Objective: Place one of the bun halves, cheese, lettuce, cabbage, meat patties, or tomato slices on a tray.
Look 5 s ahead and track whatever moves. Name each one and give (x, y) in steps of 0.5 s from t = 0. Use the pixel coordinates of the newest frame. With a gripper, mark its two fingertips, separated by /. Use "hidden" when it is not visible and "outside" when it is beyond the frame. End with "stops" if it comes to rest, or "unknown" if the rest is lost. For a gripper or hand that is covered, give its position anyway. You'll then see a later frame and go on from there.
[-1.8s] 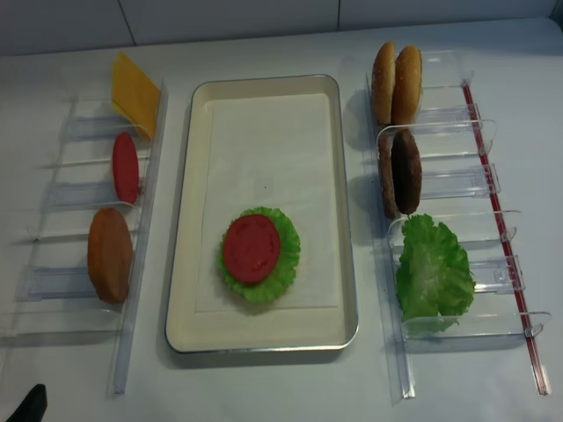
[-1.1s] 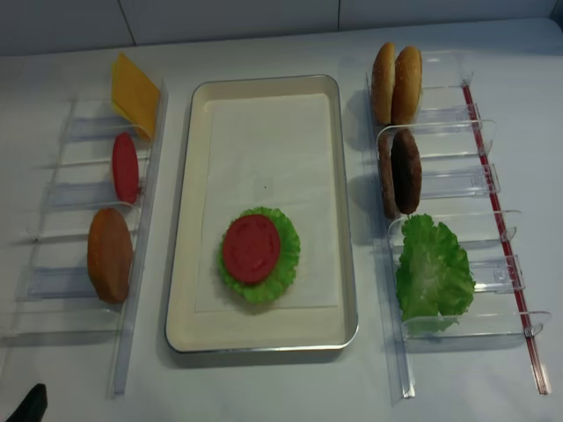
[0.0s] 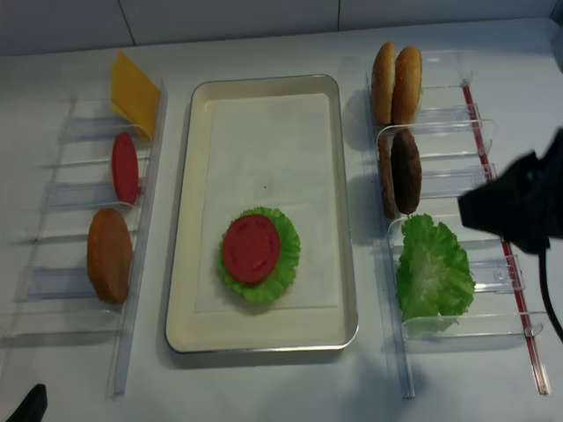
brown meat patty: (387, 177) (387, 177) (387, 177) (387, 177) (387, 177) (387, 177) (390, 177) (384, 168) (384, 172) (390, 186) (387, 197)
right gripper: (460, 206)/(464, 220) (387, 184)/(401, 191) (375, 164)/(398, 158) (372, 156)/(397, 154) (372, 161)/(397, 159) (373, 170)/(398, 167) (380, 170)/(396, 169) (377, 158)/(389, 158) (376, 159)/(388, 160) (381, 172)/(393, 174) (377, 181)/(388, 185)

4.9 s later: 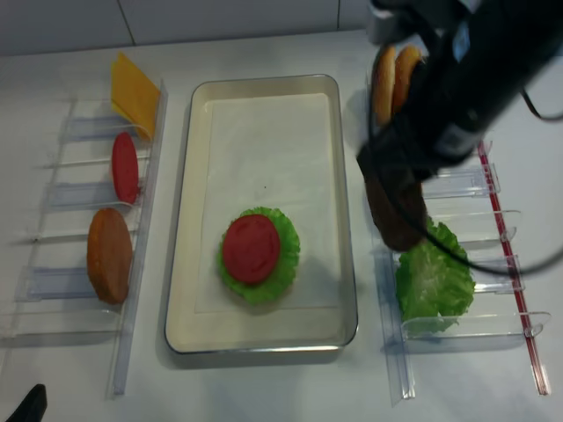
brown meat patty: (396, 199) (338, 188) (279, 196) (249, 223) (245, 231) (253, 229) (256, 229) (257, 230) (257, 231) (259, 235) (262, 241)
right gripper: (385, 183)/(397, 186) (334, 172)/(342, 180) (280, 178)/(286, 188) (250, 202)/(257, 211) (247, 209)/(254, 217) (257, 207)/(263, 217) (260, 207)/(266, 217) (261, 209)/(267, 218) (261, 210)/(268, 220) (260, 211)/(272, 224) (257, 213)/(280, 230)

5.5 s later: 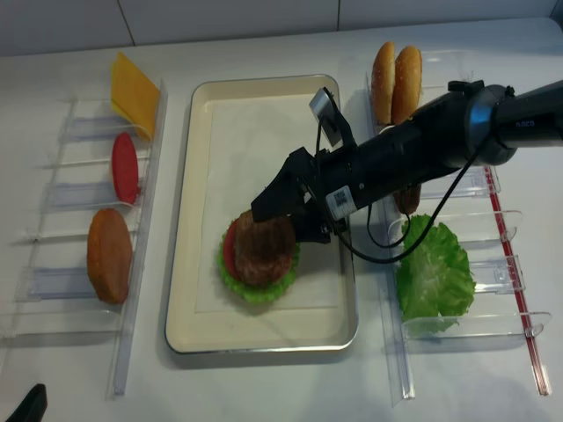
right gripper: (254, 214)/(289, 236) (257, 220)/(290, 237) (264, 214)/(296, 224) (265, 208)/(296, 217) (261, 202)/(292, 215) (263, 167)/(297, 174) (292, 128)/(329, 121) (363, 93)/(399, 85) (451, 97)/(479, 110) (527, 193)/(541, 225) outside

